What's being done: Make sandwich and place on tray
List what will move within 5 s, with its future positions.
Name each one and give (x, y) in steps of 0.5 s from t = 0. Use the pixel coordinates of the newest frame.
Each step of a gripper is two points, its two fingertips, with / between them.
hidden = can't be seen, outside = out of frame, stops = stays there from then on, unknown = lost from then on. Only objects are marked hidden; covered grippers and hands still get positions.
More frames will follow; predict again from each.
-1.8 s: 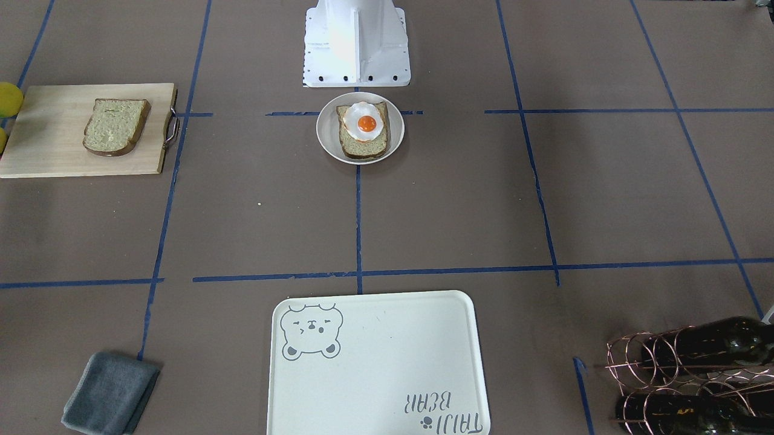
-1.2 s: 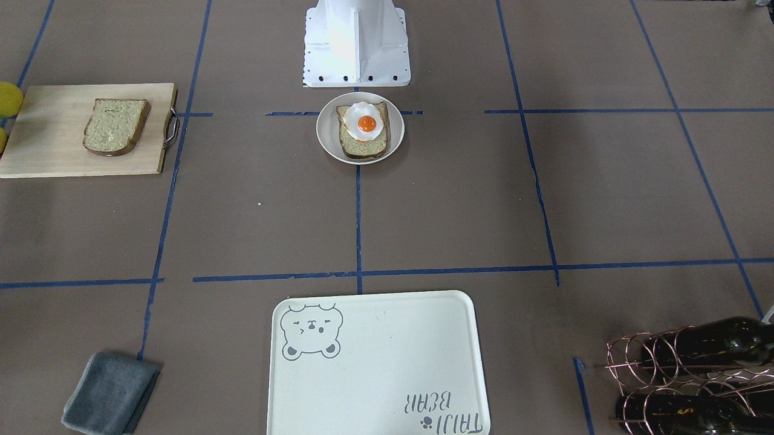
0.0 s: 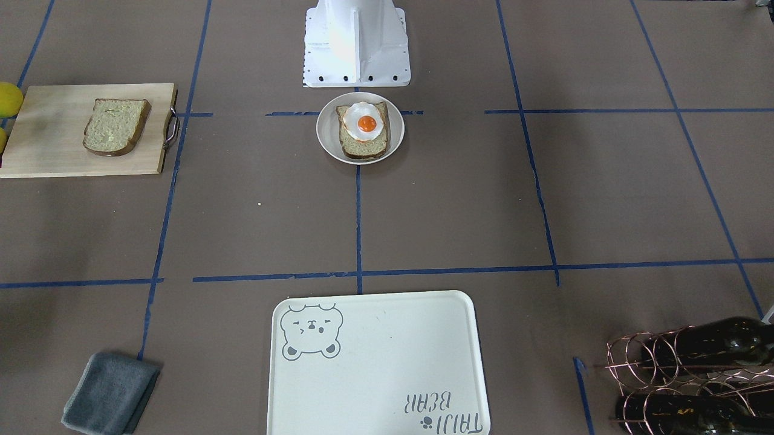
plain bread slice: (116, 126) (116, 126) (116, 126) (116, 126) (117, 126) (123, 125) (141, 122) (181, 117) (277, 119) (357, 121) (360, 121)
robot's right gripper: (27, 156)/outside (83, 133)/(45, 140) (102, 121)/(72, 123) (106, 123)/(81, 123) (100, 126)/(89, 125) (101, 125)/(98, 125) (110, 118)/(107, 118) (157, 113)/(155, 113) (266, 115)/(265, 116) (337, 118)/(335, 119) (343, 117)/(341, 117)

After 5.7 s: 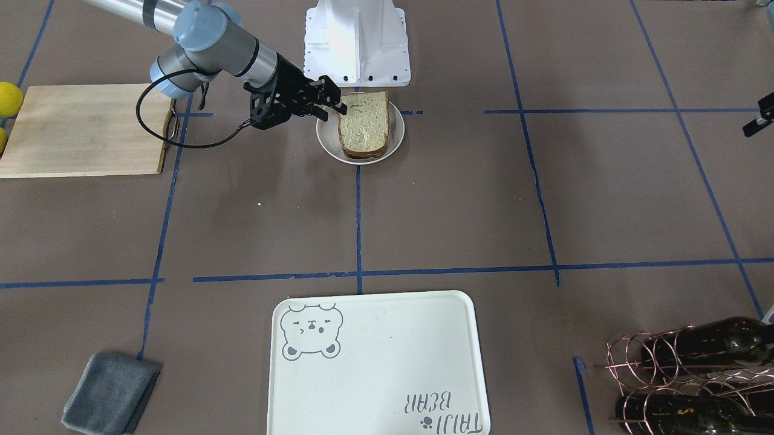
plain bread slice: (364, 122) (364, 122) (364, 122) (364, 122) (364, 122) (364, 123) (355, 138) (345, 154) (336, 169) (348, 235) (360, 301)
round white plate: (360, 128) (360, 128) (360, 128) (360, 128) (360, 128) (360, 129) (351, 144) (343, 159) (334, 174) (346, 235) (359, 297)
egg-topped bread slice: (363, 130) (363, 130) (363, 130) (363, 130) (363, 130) (363, 131) (354, 145) (346, 160) (337, 174) (349, 234) (361, 295)
robot's left gripper: outside/(748, 133) (661, 156)/(629, 140) (520, 147)/(491, 136) (443, 125)/(420, 120) (407, 127)/(391, 126) (405, 126)/(390, 125) (399, 126)/(392, 126) (384, 120)/(382, 120) (372, 157)/(371, 157) (377, 243)/(376, 244) (393, 301)/(392, 303)
robot's right gripper: (345, 113)/(329, 119) (276, 121)/(249, 128) (189, 143)/(161, 146) (168, 154)/(137, 158) (167, 157)/(136, 160) (167, 157)/(136, 161) (167, 156)/(136, 160) (167, 155)/(136, 159) (161, 152)/(130, 156) (152, 150)/(121, 154) (152, 151)/(121, 155)

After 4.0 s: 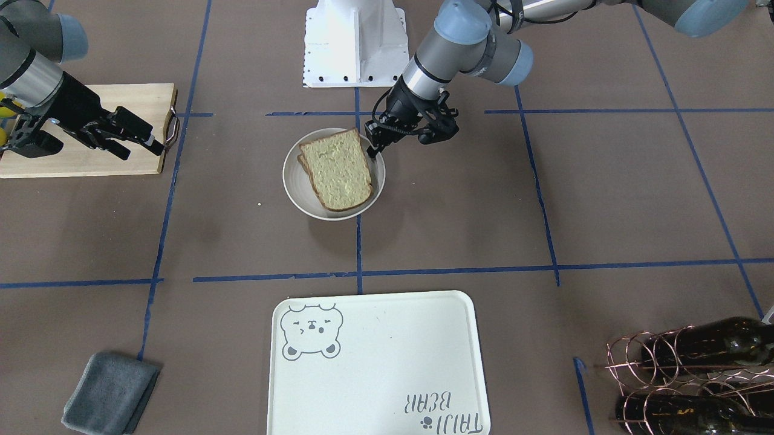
plain bread slice: (336, 169) (348, 235) (360, 301) (372, 367) (374, 371) stops
round white plate: (334, 174) (346, 235) (359, 297) (371, 358) stops
egg-topped bread slice: (337, 174) (349, 234) (361, 295) (372, 355) stops
robot's left gripper: (372, 157)/(371, 157) (377, 243)/(376, 244) (393, 301)/(392, 303) (393, 310)/(391, 314) (420, 294)/(413, 300) (503, 245)/(490, 247) (664, 229)/(620, 218) outside outside outside outside
robot's right gripper: (161, 152)/(130, 156) (152, 150)/(121, 154) (152, 151)/(121, 155) (155, 151)/(124, 156) (150, 155)/(119, 158) (108, 176)/(71, 177) (29, 181)/outside outside outside outside outside

